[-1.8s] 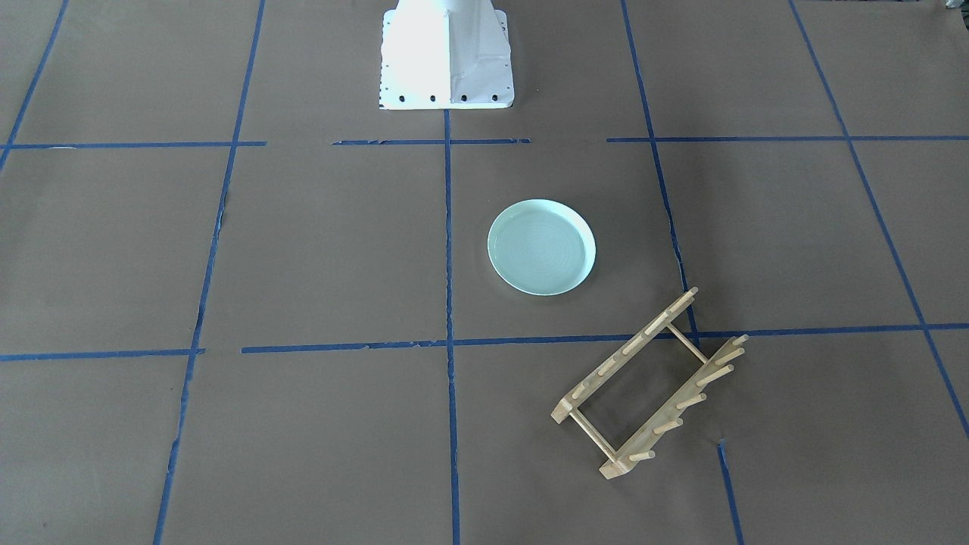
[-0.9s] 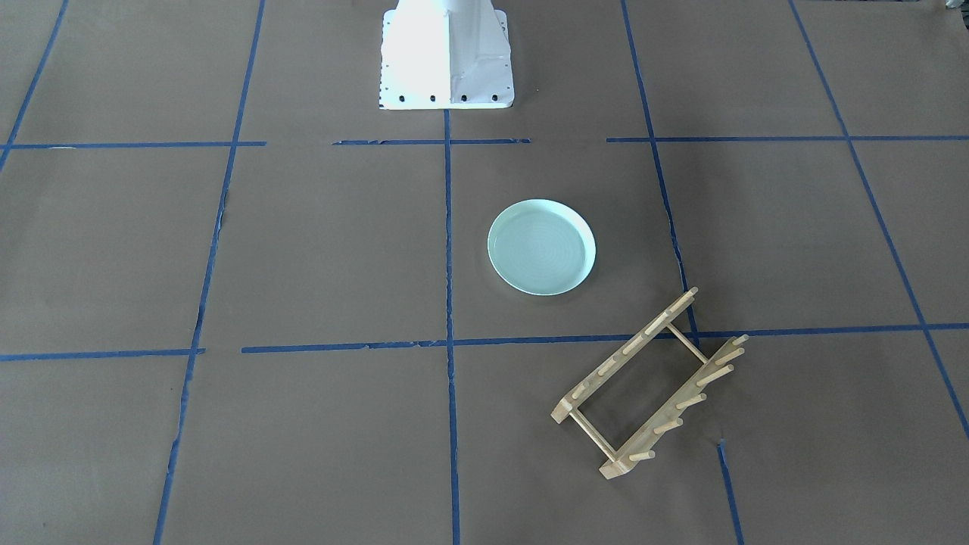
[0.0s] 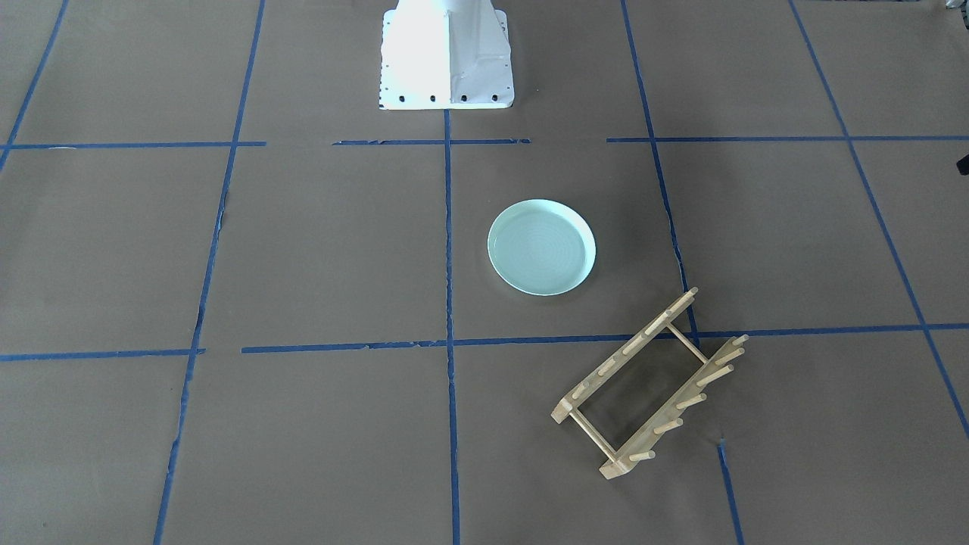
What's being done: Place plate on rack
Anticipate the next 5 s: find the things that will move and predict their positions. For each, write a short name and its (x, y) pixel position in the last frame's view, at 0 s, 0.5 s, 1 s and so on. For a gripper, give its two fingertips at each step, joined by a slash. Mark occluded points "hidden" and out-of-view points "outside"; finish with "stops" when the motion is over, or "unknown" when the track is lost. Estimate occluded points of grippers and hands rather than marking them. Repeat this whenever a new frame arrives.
light blue plate: (541, 247) (541, 247) (541, 247) (541, 247) (541, 247) (541, 247) (537, 248) (534, 249) (530, 250) (547, 281) (599, 315)
robot's left gripper: outside/(965, 170) (846, 196)/(795, 194) (630, 199)/(578, 208) (527, 214)/(477, 229) (518, 234)/(470, 246) (511, 250)/(470, 259) (503, 251)/(476, 257) (492, 253)/(488, 254) (483, 250)/(481, 251) (490, 270)/(489, 271) (579, 294)/(578, 294)

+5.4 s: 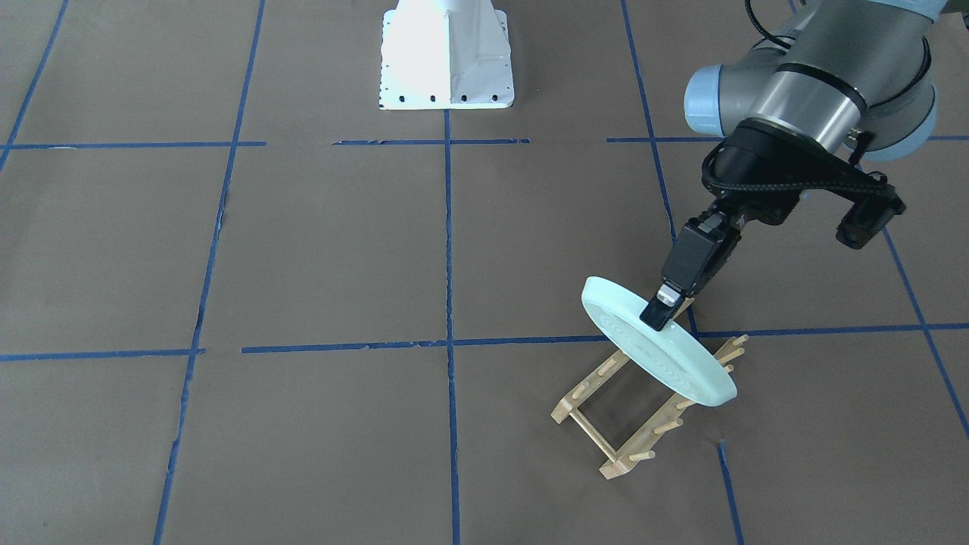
light blue plate: (659, 341) (673, 391) (664, 397) (653, 398) (643, 400) (637, 402) (632, 404) stops
robot's left gripper: (649, 323)/(648, 323) (671, 378)/(671, 378) (642, 382)/(642, 382) (635, 381)/(634, 382) (635, 390)/(634, 391) (625, 392)/(625, 392) (623, 393)/(622, 393) (631, 389)/(617, 392) (710, 370)/(680, 377) (863, 303)/(826, 299) outside/(922, 221)

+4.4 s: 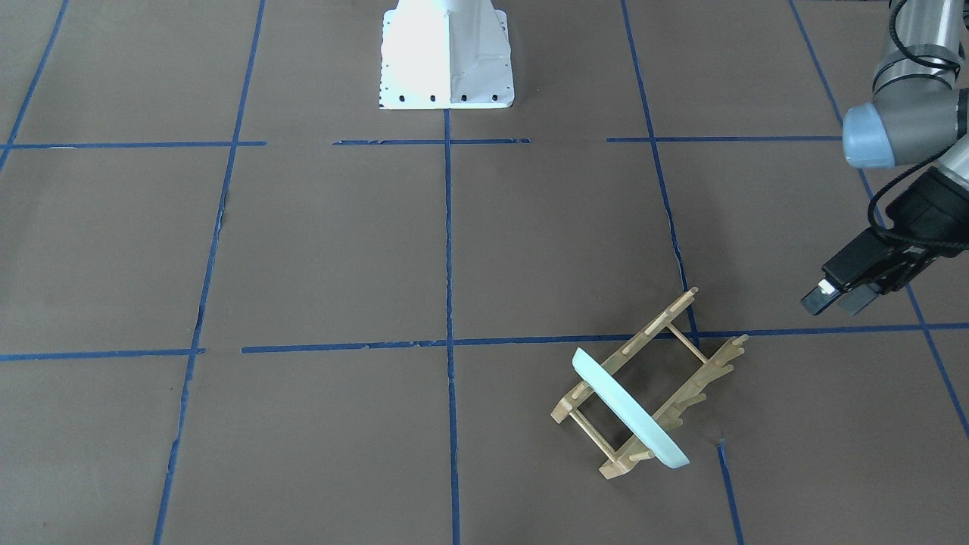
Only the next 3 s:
robot's left gripper: (846, 310)/(810, 307) (963, 240)/(916, 228) outside outside outside outside outside

